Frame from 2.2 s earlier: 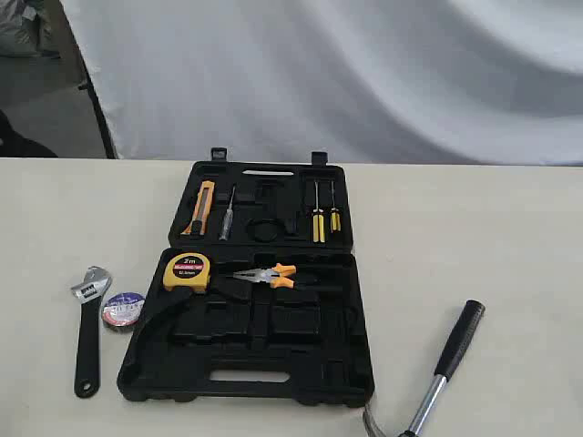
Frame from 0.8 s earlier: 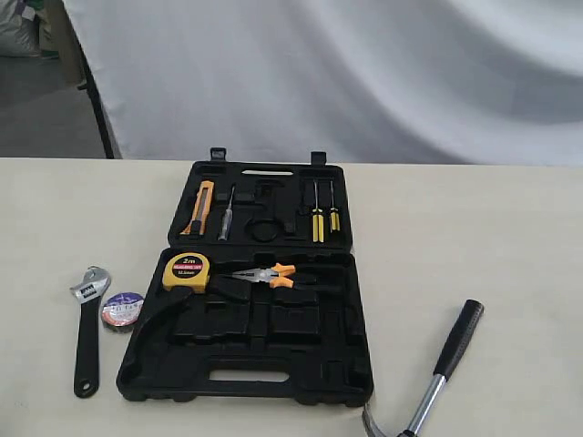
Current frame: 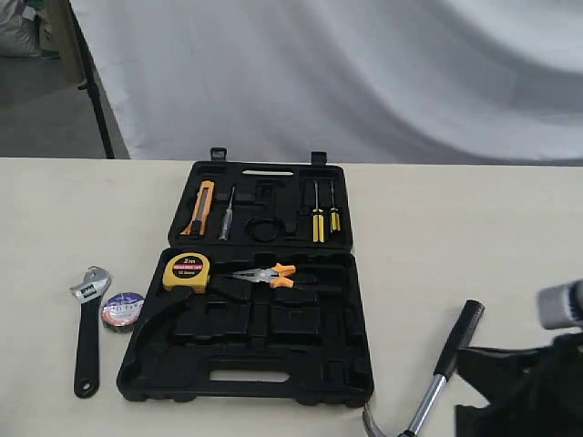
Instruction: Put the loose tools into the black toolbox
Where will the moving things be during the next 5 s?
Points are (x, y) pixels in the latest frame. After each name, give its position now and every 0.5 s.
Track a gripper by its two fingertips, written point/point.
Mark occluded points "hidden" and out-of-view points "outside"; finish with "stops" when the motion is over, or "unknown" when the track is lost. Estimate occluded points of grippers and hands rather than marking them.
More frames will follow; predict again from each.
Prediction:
roll of electrical tape: (123, 311) (123, 311) (123, 311) (123, 311) (123, 311) hidden hidden hidden hidden (160, 232) (246, 241)
robot's right gripper: (473, 360)/(473, 360) (255, 268)/(255, 268) (106, 255)/(177, 205) (96, 326)/(139, 261) (86, 348)/(121, 280) (105, 332)/(122, 293) (94, 340)/(121, 288) (102, 340)/(123, 301) (74, 313)/(100, 274) (171, 208)/(201, 186) (235, 262)/(259, 238)

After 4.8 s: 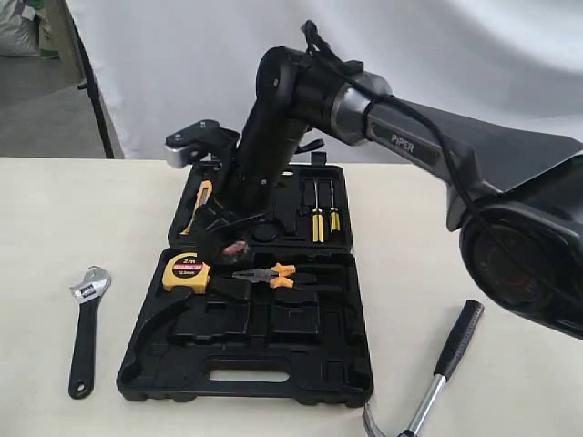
roll of electrical tape: (233, 251) (266, 227) (265, 228) (264, 228) (267, 227) (272, 225) (271, 224) (271, 225) (271, 225) (271, 226) (266, 224)
robot's right gripper: (211, 260)/(236, 237) (247, 231)/(272, 209) (245, 227)/(271, 209) (244, 227)/(272, 212) (247, 230)/(282, 215) (254, 224)/(290, 208) (269, 212)/(274, 210) (272, 215)/(272, 215) (250, 220)/(283, 207) (265, 217)/(267, 216) (234, 207)/(286, 186)

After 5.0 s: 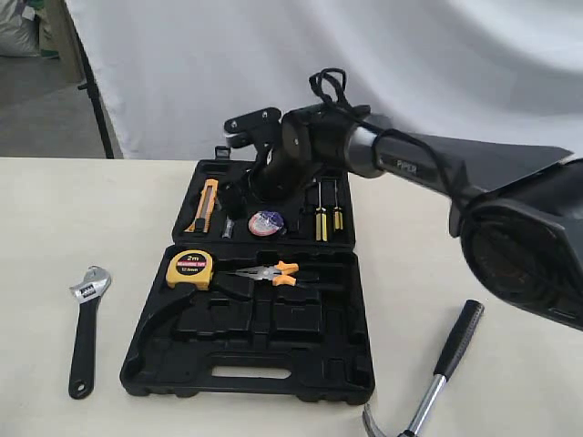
roll of electrical tape: (266, 224) (266, 224) (266, 224) (266, 224) (265, 222) (260, 214) hidden hidden hidden hidden hidden
claw hammer: (434, 382) (434, 382) (434, 382) (434, 382) (427, 393) (401, 435) (294, 322) (260, 303) (244, 308) stops
black toolbox: (252, 283) (252, 283) (252, 283) (252, 283) (252, 280) (252, 268) stops
robot's right gripper: (234, 207)/(286, 186) (287, 153)/(346, 116) (401, 346)/(414, 269) (468, 430)/(442, 343) outside/(424, 368) outside (245, 323)/(243, 305) (197, 311)/(198, 297) (202, 320)/(202, 306) stops

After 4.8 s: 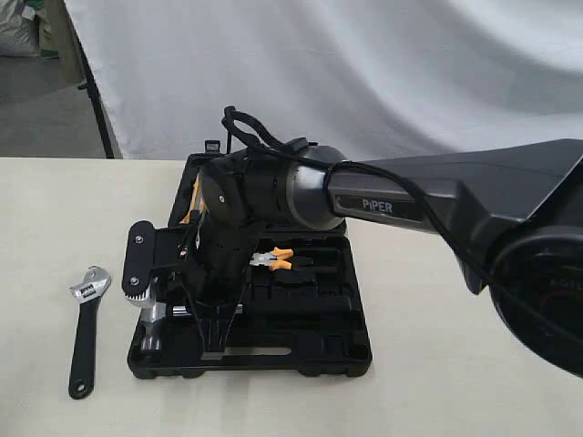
claw hammer: (244, 308) (244, 315) (245, 317) (246, 320) (246, 318) (246, 317) (246, 320) stops
adjustable wrench: (87, 330) (87, 330) (87, 330) (87, 330) (87, 330) (87, 330) (87, 330) (87, 330) (87, 330) (87, 330) (84, 344)
robot's right gripper: (201, 320)/(202, 307) (199, 331)/(202, 292) (199, 294)/(204, 256) (228, 316)/(228, 316) (200, 283)/(200, 283) (203, 314)/(203, 314) (194, 295)/(194, 295) (212, 325)/(212, 325) (157, 266)/(157, 266) (56, 320)/(100, 284) (68, 368)/(91, 346)

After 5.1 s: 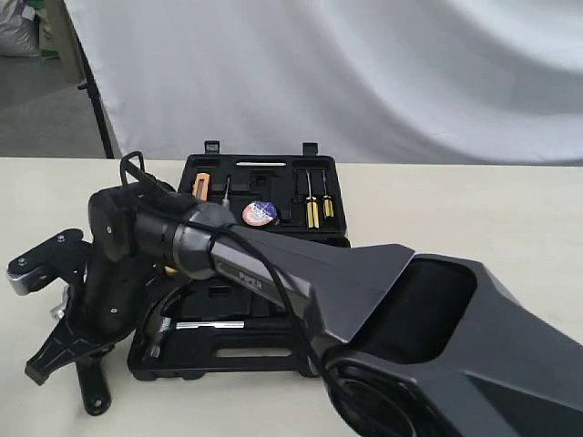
adjustable wrench: (83, 348) (84, 378) (82, 376) (87, 375) (100, 398) (129, 412) (152, 423) (152, 423) (152, 423) (152, 423) (146, 423)
robot's right gripper: (81, 373)/(91, 363) (85, 393)/(89, 389) (42, 378)/(102, 331) (46, 375)/(95, 327) (66, 412)/(81, 392) (83, 406)/(100, 386) (101, 369)/(102, 369) (103, 421)/(136, 355) (91, 417)/(119, 356) outside/(105, 371) outside/(103, 402)

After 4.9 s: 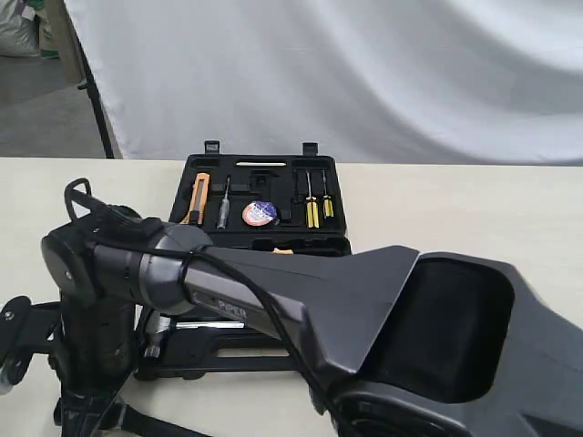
roll of electrical tape: (260, 214) hidden (260, 214) (260, 214) (260, 214) (271, 220) (278, 227) (281, 234) (284, 241) stops
claw hammer: (246, 323) (246, 323) (246, 323) (246, 323) (246, 323) (251, 333) (250, 343) (243, 352) (236, 362) (231, 367) (230, 368)
adjustable wrench: (152, 425) (119, 414) (144, 321) (242, 275) (312, 244) (295, 279) (291, 302) (285, 317) (281, 333) (278, 340) (276, 341)
black toolbox: (252, 268) (252, 268) (252, 268) (252, 268) (252, 268) (261, 277) (264, 289) (260, 297) (258, 305) (256, 309) (256, 310)
robot's right gripper: outside/(104, 392) (59, 406)/(78, 346) (137, 274)/(161, 229) (228, 200)/(249, 152) (301, 214)/(316, 175) (247, 272)/(256, 232) (230, 297)/(236, 254) (223, 316)/(227, 272) (217, 331)/(221, 287) (214, 333)/(221, 289) (212, 343)/(223, 295)

